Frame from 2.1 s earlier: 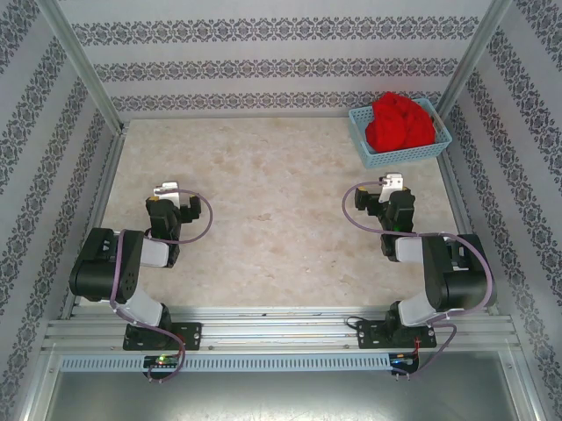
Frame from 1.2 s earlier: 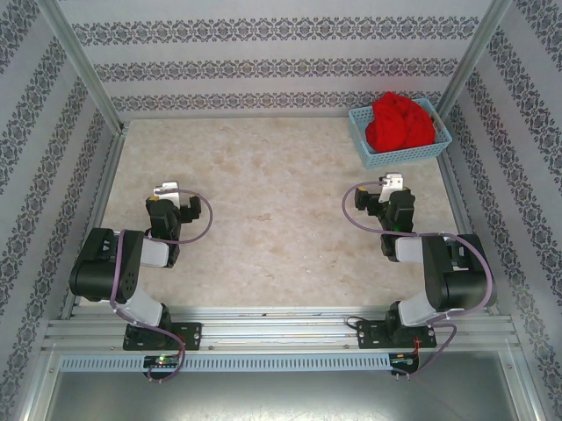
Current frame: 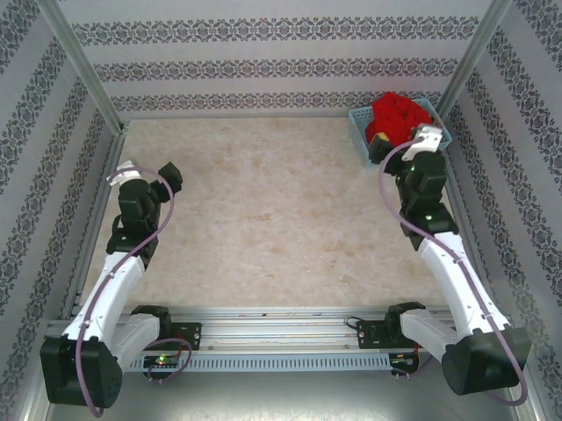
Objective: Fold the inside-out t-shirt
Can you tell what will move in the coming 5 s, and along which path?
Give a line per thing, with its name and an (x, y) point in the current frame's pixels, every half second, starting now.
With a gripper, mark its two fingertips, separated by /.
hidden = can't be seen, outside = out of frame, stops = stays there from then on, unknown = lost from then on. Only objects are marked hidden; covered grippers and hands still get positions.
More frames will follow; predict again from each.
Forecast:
red t-shirt: (400, 125) (400, 125) (400, 125) (400, 126) (399, 124) (397, 110) (391, 96) (358, 108) (285, 160) (265, 206) (258, 205)
robot's left gripper: (139, 182)/(167, 166) (172, 199)/(192, 183) (192, 201)/(213, 189) (195, 201)/(216, 189) (193, 194)/(213, 184) (190, 190)/(211, 181) (192, 191)/(212, 181) (190, 188)/(211, 178) (191, 200)/(215, 189) (220, 207)/(245, 200) (254, 209)/(261, 208)
robot's right gripper: (383, 136)/(418, 144) (385, 125)/(412, 140) (386, 116)/(410, 132) (385, 124)/(403, 138) (395, 132)/(395, 132) (397, 101)/(398, 102) (392, 92)/(393, 92) (375, 61)/(376, 61) (285, 131)/(288, 130) (292, 200)/(314, 197) (291, 232)/(311, 231)

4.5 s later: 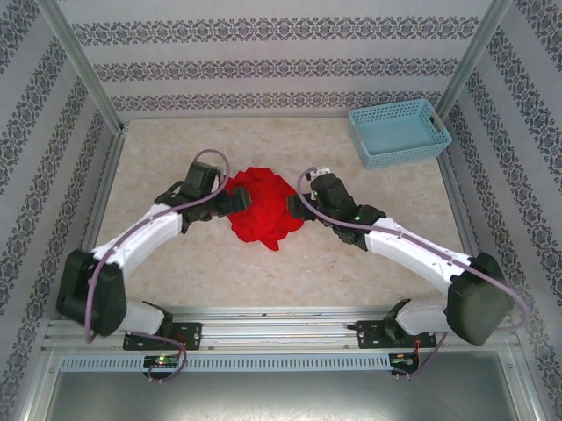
red t-shirt: (265, 206) (258, 205) (251, 204) (243, 203) (259, 205) (261, 217) (266, 203) (274, 179) (278, 175) (277, 202) (277, 208)
robot's left gripper: (219, 208)/(245, 200) (254, 209)/(261, 208) (238, 203)/(238, 203) (191, 175)/(191, 174) (196, 177)/(196, 177) (188, 197)/(207, 190) (212, 211)/(214, 211) (194, 130)/(194, 130) (186, 143)/(187, 142) (201, 203)/(225, 202) (207, 244)/(226, 244)
robot's right gripper: (292, 200)/(314, 196) (291, 231)/(311, 231) (263, 237)/(277, 235) (327, 194)/(327, 194) (350, 196)/(350, 196) (348, 208)/(349, 208) (356, 210)/(356, 210) (383, 147)/(383, 147) (364, 149)/(364, 149) (352, 167)/(353, 167) (357, 173)/(358, 173)

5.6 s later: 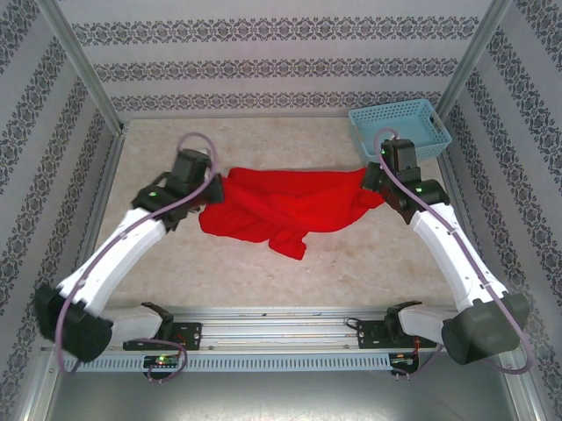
red t-shirt: (284, 204) (278, 201) (236, 172) (224, 170) (252, 200) (253, 205) (251, 203) (254, 204) (256, 205) (265, 201) (274, 196)
robot's left gripper: (216, 186)/(216, 186) (191, 167)/(191, 167) (174, 137)/(175, 137) (175, 143)/(175, 143) (262, 226)/(270, 226) (199, 198)/(223, 190) (188, 222)/(203, 213) (245, 252)/(260, 248) (203, 199)/(223, 189) (201, 204)/(213, 198) (200, 235)/(213, 228)
robot's right gripper: (374, 173)/(375, 173) (379, 169)/(380, 169) (352, 125)/(353, 126) (294, 100)/(297, 100) (318, 156)/(336, 158) (283, 226)/(306, 224) (291, 239)/(306, 237) (311, 178)/(328, 179) (296, 208)/(317, 206) (273, 236)/(289, 234) (306, 196)/(322, 198)

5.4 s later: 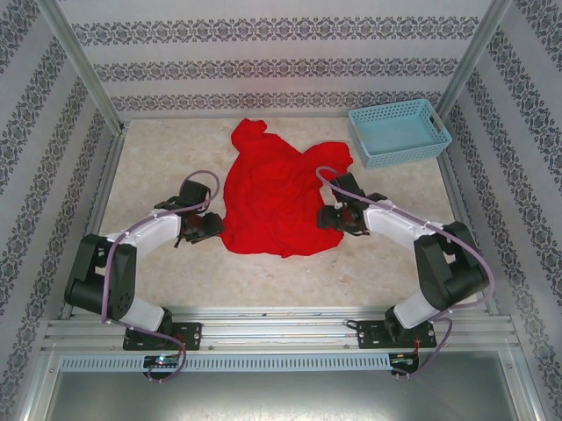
red t-shirt: (281, 193) (281, 193) (282, 193) (280, 182) (280, 185) (280, 185) (279, 181) (279, 179) (289, 190) (276, 112) (268, 140)
robot's left gripper: (205, 234)/(219, 229) (214, 231)/(225, 228) (221, 226)/(221, 226) (211, 208)/(211, 208) (210, 214)/(210, 214) (208, 207)/(208, 207) (201, 195)/(201, 195) (170, 161)/(170, 161) (179, 137)/(179, 137) (170, 50)/(170, 50) (185, 153)/(185, 153)
robot's right gripper: (323, 221)/(341, 223) (330, 231)/(344, 234) (337, 222)/(337, 222) (336, 184)/(342, 185) (337, 190)/(351, 193) (329, 213)/(343, 216) (343, 203)/(344, 204) (387, 176)/(388, 177) (380, 140)/(381, 140) (381, 43)/(381, 43) (355, 145)/(355, 145)

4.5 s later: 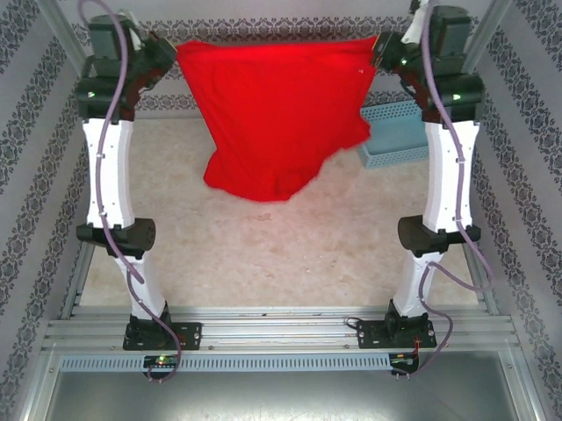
red t-shirt: (276, 112) (268, 140) (267, 194) (267, 196) (266, 198) (266, 198) (266, 198) (266, 198) (267, 197) (269, 194) (271, 193)
robot's left gripper: (169, 50)/(169, 50) (185, 157)/(186, 157) (198, 251)/(198, 251) (190, 261)/(199, 252) (190, 248)/(210, 238) (193, 252)/(216, 242) (198, 249)/(221, 240) (246, 242)/(271, 245) (266, 226)/(277, 229) (278, 208)/(278, 208) (278, 201)/(278, 201)
robot's right gripper: (381, 42)/(382, 42) (354, 148)/(355, 148) (350, 237)/(351, 237) (346, 243)/(359, 248) (305, 254)/(327, 245) (292, 266)/(307, 254) (295, 251)/(295, 251) (294, 232)/(294, 232) (294, 227)/(294, 227) (289, 242)/(299, 238) (273, 253)/(285, 247)

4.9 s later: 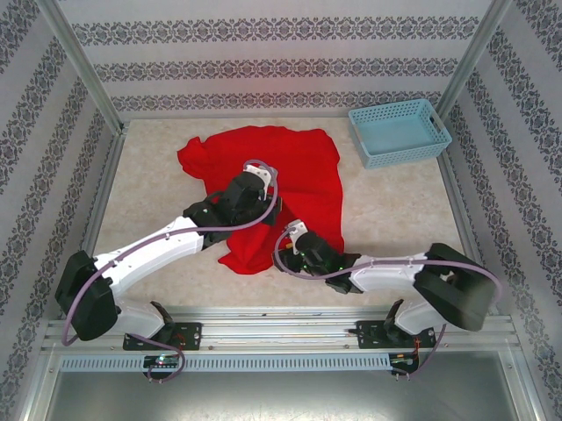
red t-shirt: (271, 193) (272, 192) (280, 192) (280, 189) (275, 195) (264, 212) (253, 230) (251, 234) (265, 233) stops
robot's left gripper: (278, 201)/(278, 201) (278, 193)/(278, 193) (275, 177)/(276, 177) (276, 171)/(277, 171) (266, 161)/(266, 161) (210, 146)/(210, 146) (208, 197)/(208, 197) (187, 210)/(187, 210) (214, 199)/(236, 197) (255, 218)/(281, 227) (232, 207)/(232, 207)
robot's right gripper: (275, 253)/(287, 247) (268, 232)/(284, 227) (262, 205)/(286, 203) (262, 193)/(287, 194) (276, 198)/(276, 198) (270, 227)/(271, 227) (269, 219)/(269, 219) (312, 225)/(312, 225) (318, 227)/(319, 227) (317, 224)/(318, 223) (331, 230)/(332, 230)

